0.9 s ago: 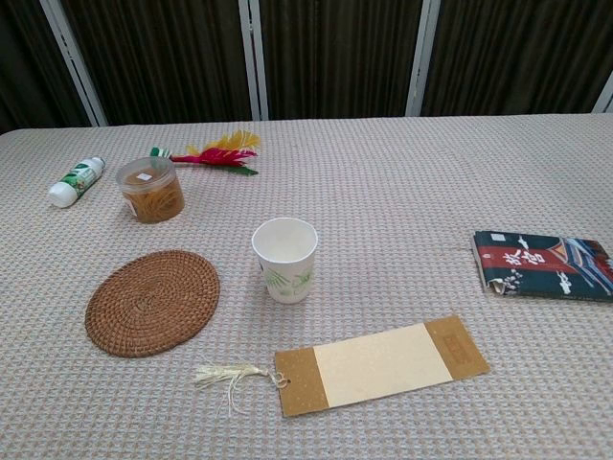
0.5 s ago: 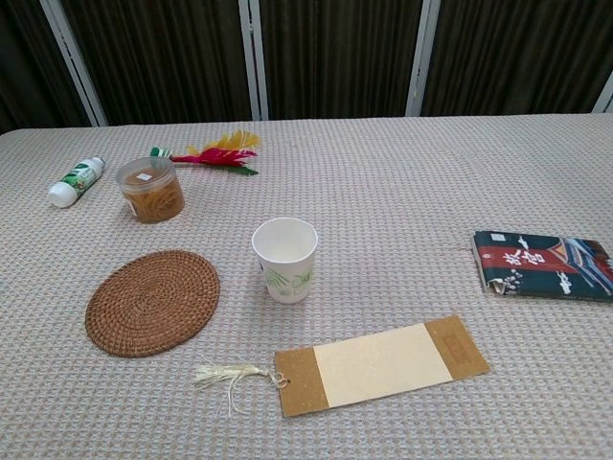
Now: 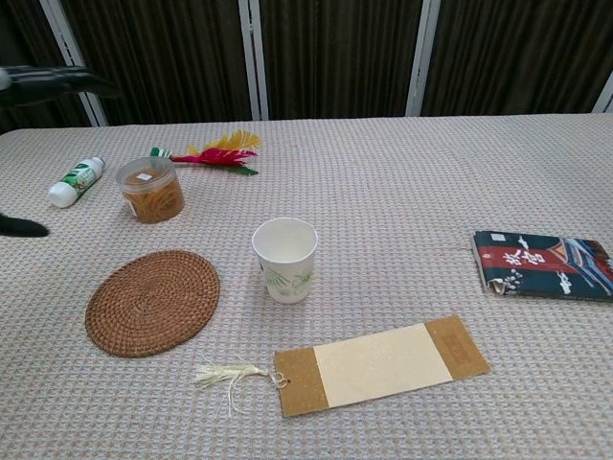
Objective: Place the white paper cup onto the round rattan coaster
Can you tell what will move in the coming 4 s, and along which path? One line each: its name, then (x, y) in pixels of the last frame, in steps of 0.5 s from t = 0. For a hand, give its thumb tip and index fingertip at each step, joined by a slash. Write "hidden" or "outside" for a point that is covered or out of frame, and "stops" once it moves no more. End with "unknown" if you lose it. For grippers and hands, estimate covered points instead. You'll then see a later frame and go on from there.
white paper cup: (285, 260) (285, 260) (285, 260) (271, 234) (178, 190) (107, 253) (134, 264) stops
robot hand: (47, 232)/(119, 93) (263, 262)/(346, 160) (293, 292)/(329, 249) (284, 264)/(305, 227) (186, 220)/(208, 180) (111, 284)/(137, 244) (132, 290)/(182, 243) outside outside

